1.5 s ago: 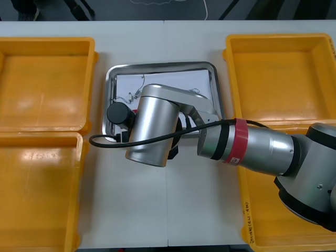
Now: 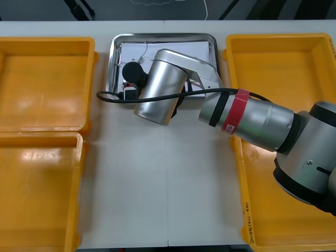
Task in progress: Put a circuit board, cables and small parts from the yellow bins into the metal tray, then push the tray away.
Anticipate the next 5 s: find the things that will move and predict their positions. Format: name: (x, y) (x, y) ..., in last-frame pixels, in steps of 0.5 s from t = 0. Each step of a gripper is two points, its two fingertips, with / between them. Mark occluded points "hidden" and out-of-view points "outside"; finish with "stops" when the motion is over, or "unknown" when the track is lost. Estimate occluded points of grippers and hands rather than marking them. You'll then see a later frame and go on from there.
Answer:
metal tray: (164, 67) (163, 59) (164, 55) (165, 53) stops
round red circuit board: (136, 87) (137, 79) (139, 75) (140, 73) stops
small part with thin wires: (134, 59) (135, 51) (135, 48) stops
red, black and yellow cable: (185, 84) hidden hidden hidden (186, 69) stops
black robot gripper: (161, 100)/(161, 103) (162, 92)/(162, 96) (163, 89)/(163, 92) (164, 87)/(164, 90) (163, 89)/(163, 92) (158, 93)/(158, 96) (167, 98)/(167, 102) (193, 104)/(193, 108) (231, 111)/(229, 114) (267, 124)/(266, 128) (290, 138)/(292, 143)

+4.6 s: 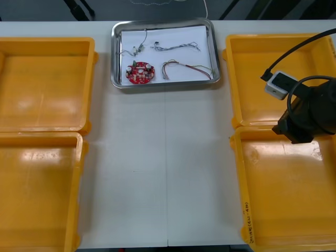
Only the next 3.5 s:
black robot gripper: (274, 127)/(273, 131) (294, 141)/(297, 146) (311, 144)/(313, 151) (311, 144)/(312, 151) (307, 144)/(309, 150) (306, 147)/(307, 153) (305, 151)/(306, 157) (304, 152)/(306, 159)

